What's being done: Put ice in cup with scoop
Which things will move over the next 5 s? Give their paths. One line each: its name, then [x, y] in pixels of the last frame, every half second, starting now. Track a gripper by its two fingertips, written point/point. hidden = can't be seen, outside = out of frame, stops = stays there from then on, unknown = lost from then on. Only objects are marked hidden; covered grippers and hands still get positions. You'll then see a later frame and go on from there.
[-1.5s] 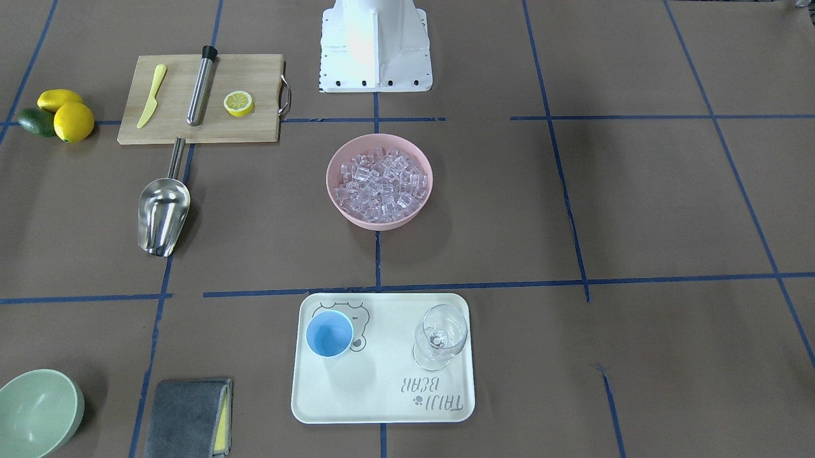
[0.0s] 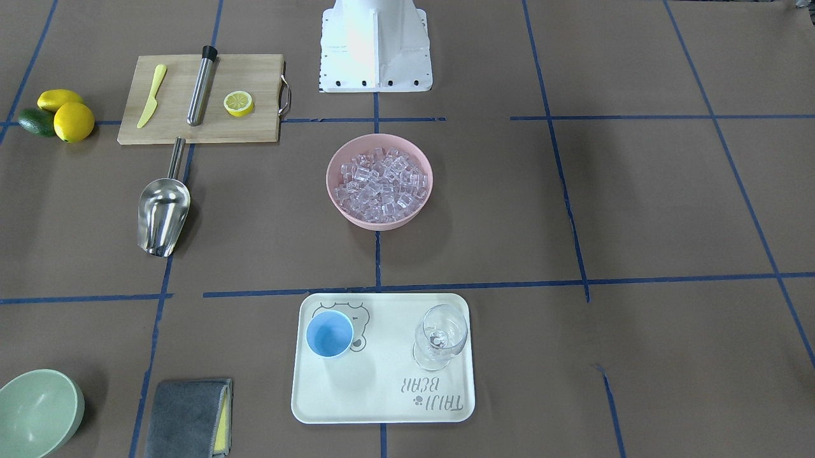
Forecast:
robot's left gripper: outside [761, 228]/[715, 193] [647, 233]/[615, 193] [529, 232]/[509, 193] [465, 220]/[454, 184] [442, 218]/[435, 183] [436, 216]/[430, 181] stops
robot's right gripper: outside outside outside outside outside outside [52, 180]/outside [144, 176]/[96, 182] [184, 157]/[140, 158] [197, 151]/[160, 151] [196, 151]/[167, 151]

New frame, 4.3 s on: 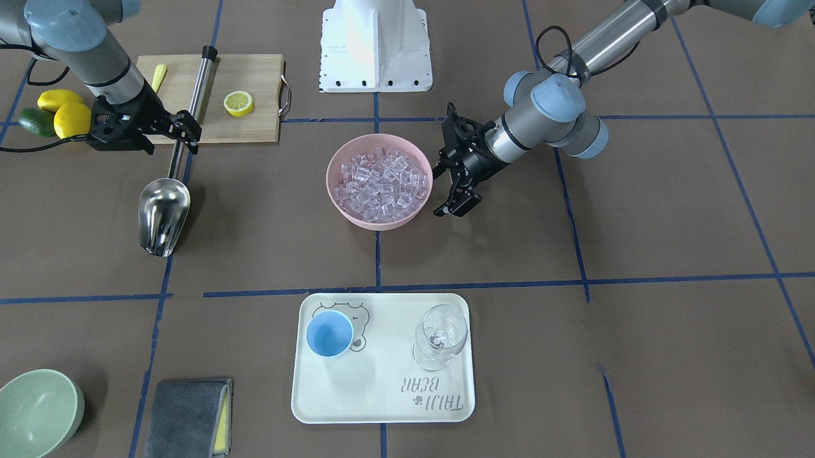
metal scoop: [164, 209] [164, 209] [166, 208] [168, 206] [181, 194] [199, 178] [242, 154] [292, 133] [315, 128] [326, 125] [323, 125]
robot's right gripper: [195, 152]/[154, 153] [196, 151]/[166, 151] [196, 152]/[169, 152] [188, 151]/[178, 150] [186, 139]/[175, 139] [190, 122]/[179, 124] [208, 110]/[198, 115] [253, 71]/[243, 77] [275, 69]/[266, 76] [267, 59]/[258, 66] [277, 63]/[269, 70]

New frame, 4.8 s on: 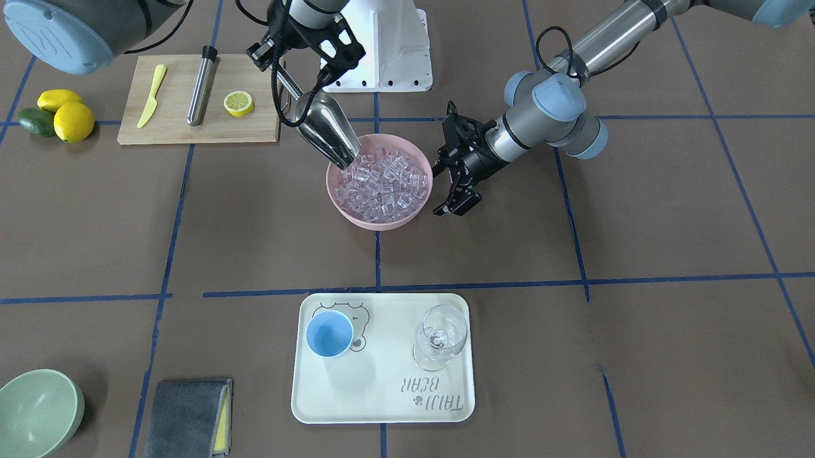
metal scoop: [323, 125] [322, 127] [322, 129] [334, 136] [347, 143] [359, 151] [365, 163] [364, 166] [361, 167] stops
robot's right gripper: [269, 60]/[261, 67] [284, 69]/[276, 75] [276, 61]/[268, 67] [285, 64]/[277, 70] [298, 82]/[291, 88] [306, 102]/[300, 108] [306, 121]/[300, 127] [296, 128]/[289, 134] [298, 133]/[292, 139] [299, 139]/[293, 145] [304, 137]/[298, 144]

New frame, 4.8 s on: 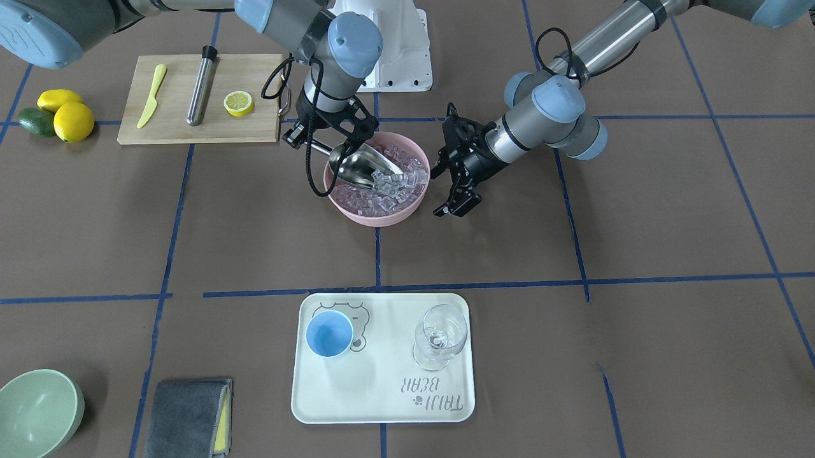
metal scoop: [362, 167] [348, 166] [335, 166] [322, 178] [311, 228] [299, 277] [289, 285] [278, 280] [270, 275] stops
robot's right gripper: [301, 139]/[295, 145] [299, 128]/[292, 134] [280, 115]/[272, 121] [276, 126]/[266, 132] [281, 173]/[269, 178] [253, 207]/[242, 212] [226, 212]/[214, 219] [204, 209]/[193, 216] [195, 208]/[185, 216] stops

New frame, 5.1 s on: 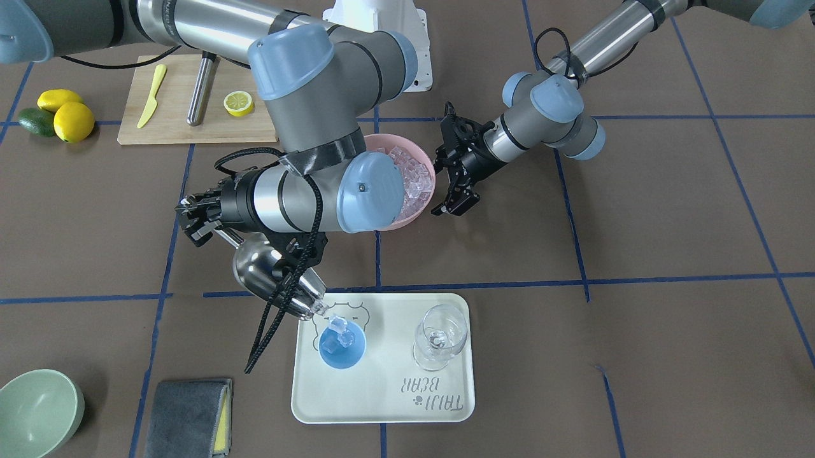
metal scoop: [274, 274] [271, 275] [271, 274] [259, 269] [236, 261] [199, 245] [161, 229] [122, 212] [127, 208] [140, 205] [149, 204]
blue cup: [341, 343] [334, 326] stops
robot's right gripper: [193, 203]/[182, 212] [190, 204]/[180, 213] [190, 203]/[179, 213] [187, 199]/[176, 208] [162, 189]/[150, 197] [128, 190]/[115, 196] [127, 169]/[113, 171] [151, 137]/[138, 135] [151, 138]/[139, 136] [164, 138]/[153, 136] [175, 140]/[165, 139]

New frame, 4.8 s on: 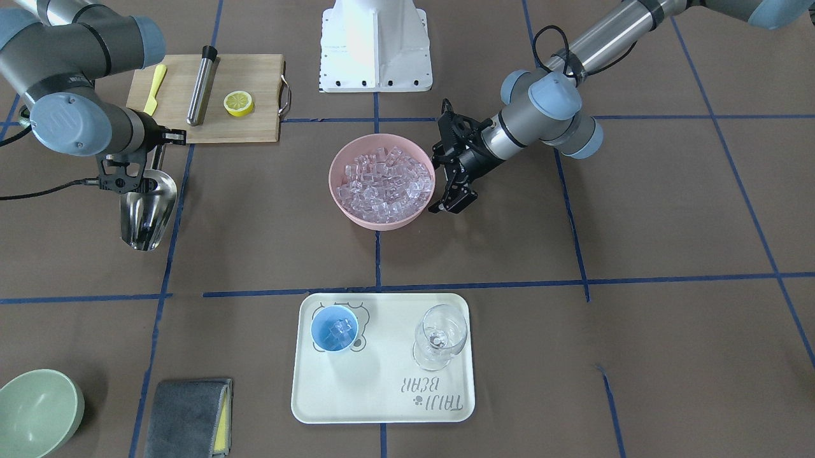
robot's left gripper: [431, 212]/[423, 177] [432, 213]/[424, 177] [432, 213]/[424, 177] [432, 212]/[424, 177] [436, 215]/[428, 180] [465, 231]/[452, 195] [536, 252]/[518, 214] [630, 283]/[598, 243] [769, 283]/[721, 246] outside outside
robot's right gripper: [172, 137]/[162, 136] [174, 143]/[164, 142] [174, 143]/[163, 143] [189, 145]/[149, 143] [144, 171]/[92, 168] [24, 201]/outside outside outside outside stops

